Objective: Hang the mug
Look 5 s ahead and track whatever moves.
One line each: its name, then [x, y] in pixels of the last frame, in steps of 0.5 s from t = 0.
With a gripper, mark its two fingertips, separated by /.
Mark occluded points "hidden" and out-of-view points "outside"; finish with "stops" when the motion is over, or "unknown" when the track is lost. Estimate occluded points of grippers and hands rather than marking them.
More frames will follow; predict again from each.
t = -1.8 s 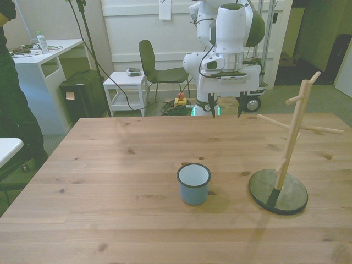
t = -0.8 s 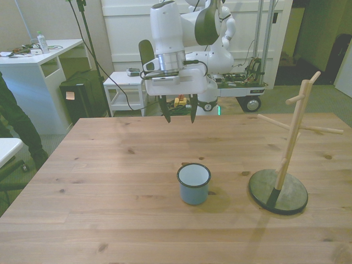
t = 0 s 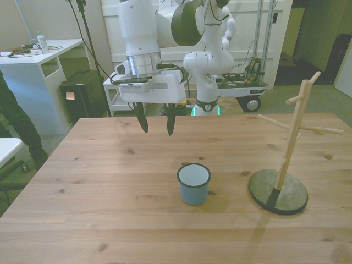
blue enamel mug: [194, 184] [194, 184] [194, 184] [194, 184] [194, 184] [194, 184] [196, 185] [200, 182] [196, 156] [196, 122] [201, 103]
gripper: [148, 130]/[169, 133] [152, 140]/[176, 143] [160, 155]/[185, 160] [171, 166]/[196, 173] [173, 174]/[198, 182] [175, 175]/[197, 182] [182, 177]/[193, 180] [186, 177]/[188, 178] [184, 153]/[184, 153] [181, 117]/[181, 117] [188, 100]/[188, 100]

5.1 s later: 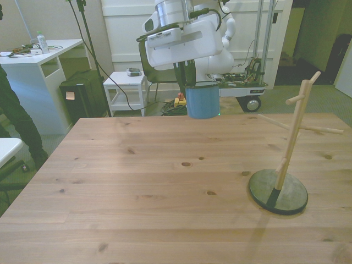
blue enamel mug: [202, 100] [211, 97] [215, 101] [212, 98] [216, 102] [233, 105] [244, 111] [252, 117] [261, 122] [267, 127] [271, 133]
gripper: [189, 98]/[189, 98] [201, 94]/[201, 94] [202, 99]/[202, 99] [199, 97]/[199, 97] [204, 99]/[204, 99] [217, 101]/[217, 101] [229, 106]/[229, 106] [236, 115]/[236, 115] [247, 117]/[247, 117] [249, 123]/[249, 123] [253, 128]/[253, 128]

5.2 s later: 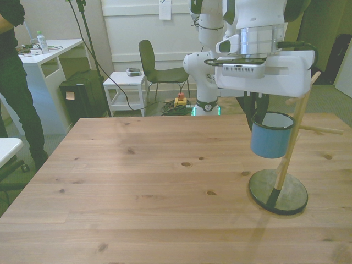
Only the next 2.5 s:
blue enamel mug: [272, 135] [270, 137] [269, 140] [268, 142] stops
gripper: [254, 129]/[254, 129] [258, 131]/[258, 131] [258, 130]/[258, 130] [252, 124]/[262, 127] [217, 118]/[234, 123] [218, 115]/[240, 118]

